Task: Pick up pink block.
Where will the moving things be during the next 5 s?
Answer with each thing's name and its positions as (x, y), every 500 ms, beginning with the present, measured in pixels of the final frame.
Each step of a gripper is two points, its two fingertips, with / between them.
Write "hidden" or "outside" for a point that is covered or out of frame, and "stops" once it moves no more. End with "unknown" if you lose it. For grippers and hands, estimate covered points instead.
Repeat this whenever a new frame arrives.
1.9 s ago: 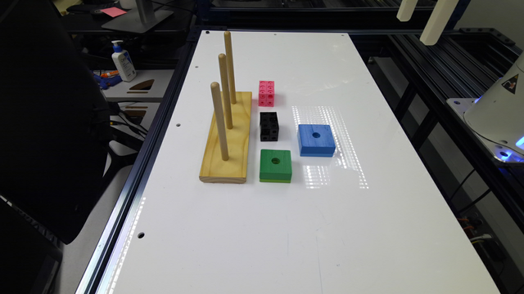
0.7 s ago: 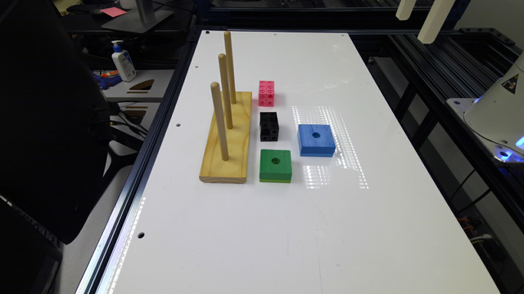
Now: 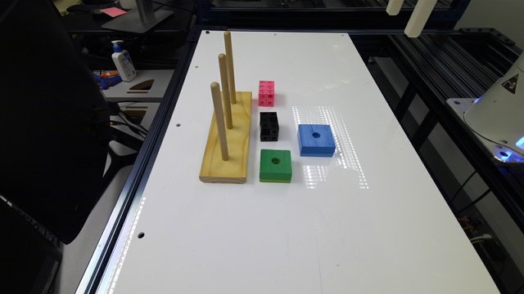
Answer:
robot gripper: (411, 35)/(392, 13) (400, 35)/(383, 14) (389, 30)/(373, 10) (379, 28)/(365, 8) (370, 26)/(357, 7) (361, 23)/(349, 4) (353, 20)/(342, 2) (338, 20)/(331, 2) (329, 15)/(322, 0) (308, 13)/(304, 0) (301, 12)/(298, 0)

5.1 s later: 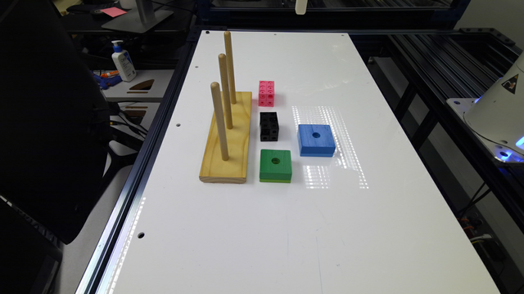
robot gripper: (300, 12)/(297, 0) (300, 9)/(297, 0) (292, 19)/(289, 6) (282, 32)/(281, 14) (282, 42)/(280, 24) (278, 61)/(278, 41) (277, 75)/(276, 54) (274, 79)/(273, 59) (273, 89)/(272, 68) (271, 101)/(271, 79) (271, 105)/(270, 83)

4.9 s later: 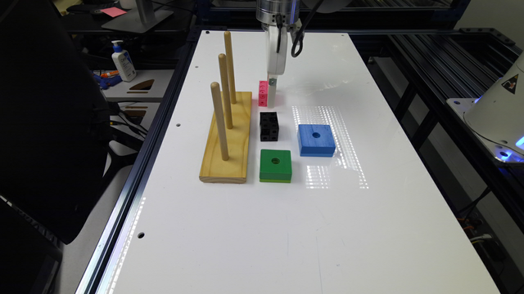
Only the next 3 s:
pink block: (266, 94) (266, 94) (266, 94) (267, 94) (267, 87) (267, 70) (268, 58)
robot gripper: (271, 105)/(270, 83) (269, 105)/(268, 83) (267, 110)/(267, 87) (267, 109)/(267, 89) (267, 100)/(267, 82) (267, 84)/(267, 68) (268, 73)/(268, 56)

